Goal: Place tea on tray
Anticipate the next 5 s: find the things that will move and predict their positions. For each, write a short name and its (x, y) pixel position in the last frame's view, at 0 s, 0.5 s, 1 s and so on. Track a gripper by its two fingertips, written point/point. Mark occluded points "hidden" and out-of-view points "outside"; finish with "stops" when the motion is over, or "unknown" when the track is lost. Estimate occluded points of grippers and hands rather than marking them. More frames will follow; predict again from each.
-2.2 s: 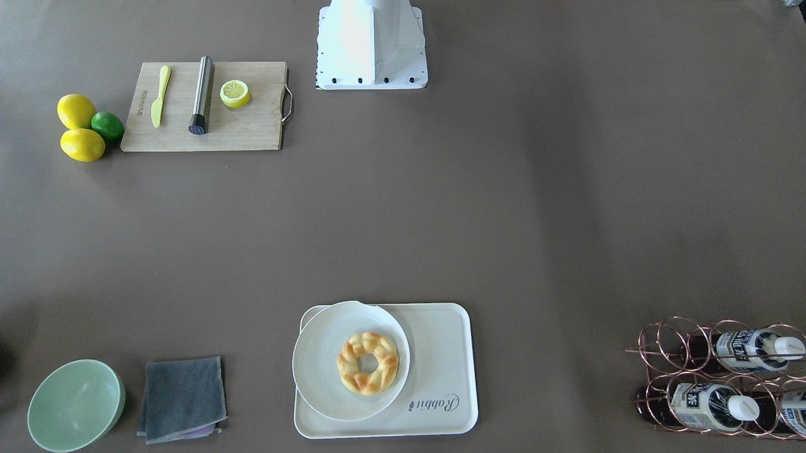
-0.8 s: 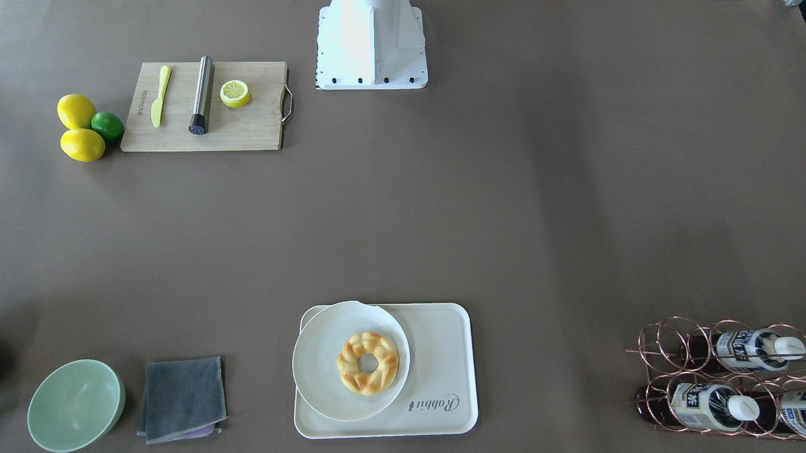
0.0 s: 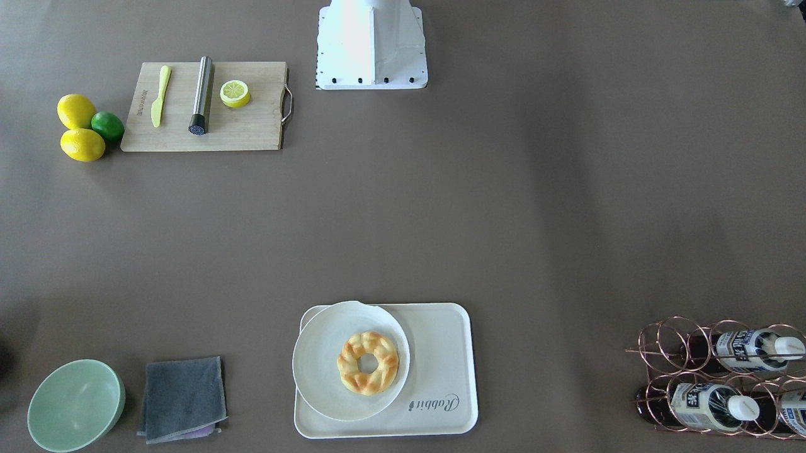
robot's left gripper: outside outside outside outside outside outside outside outside/(797, 333) outside/(772, 347) stops

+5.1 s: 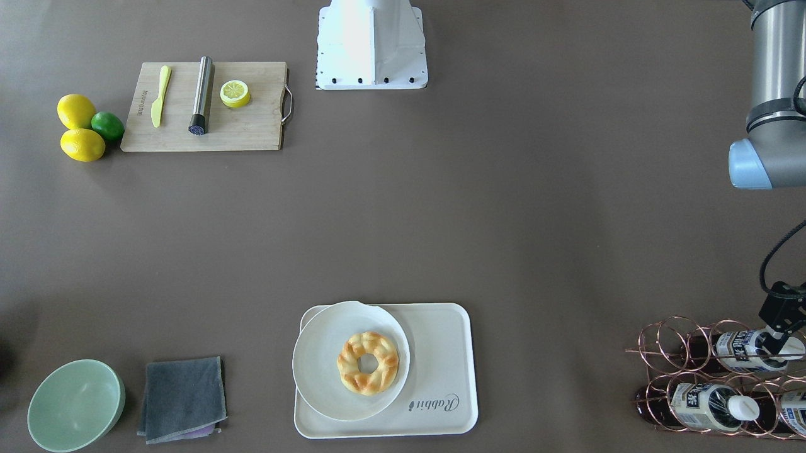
tea bottle with white cap: (744, 350) (744, 350) (746, 348) (763, 339) (783, 330) (686, 282) (585, 232) (499, 197) (459, 197) (432, 197) (404, 197)
tea bottle with white cap: (696, 405) (696, 405) (696, 405) (699, 413) (703, 421) stops
robot's left gripper: outside/(772, 352) outside/(775, 351) (800, 353)/(778, 350) outside outside outside (650, 174)/(626, 170) (461, 178)/(440, 174) (395, 173)/(376, 170) (390, 181)/(371, 177) (403, 183)/(373, 177)

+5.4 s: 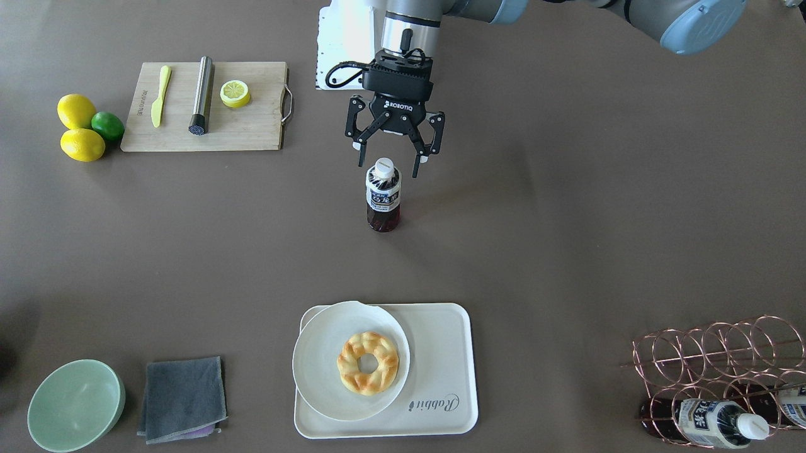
tea bottle with white cap: (383, 196) (383, 196) (383, 196) (383, 196) (383, 196) (383, 196) (383, 196) (383, 196) (408, 226) (443, 267) (448, 300)
robot's left gripper: (416, 172)/(364, 161) (460, 168)/(406, 155) (557, 190)/(502, 174) (680, 216)/(623, 199) (755, 215)/(697, 196) (765, 209)/(708, 191) (767, 207)/(710, 189) (768, 209)/(711, 191) (801, 206)/(741, 189) outside outside
robot's right gripper: outside (23, 154)/outside (210, 149)/(157, 153) (337, 137)/(287, 138) (391, 143)/(343, 144) (412, 156)/(366, 155) (405, 168)/(368, 167) (396, 172)/(375, 172) (420, 201)/(399, 201) (459, 242)/(437, 243) (479, 300)/(456, 300)

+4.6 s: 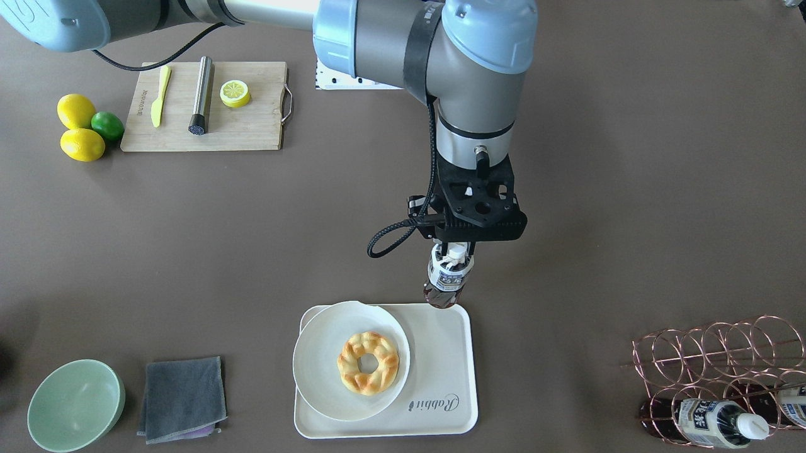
tea bottle with white cap: (448, 273) (448, 304) (447, 336) (447, 357) stops
robot's left gripper: outside outside outside outside outside outside outside outside outside/(784, 106) outside outside
robot's right gripper: (467, 251)/(444, 251) (477, 307)/(453, 308) (460, 343)/(437, 343) (477, 341)/(423, 341) (456, 331)/(386, 340) (322, 319)/(245, 339) (118, 317)/(38, 340) outside outside outside outside

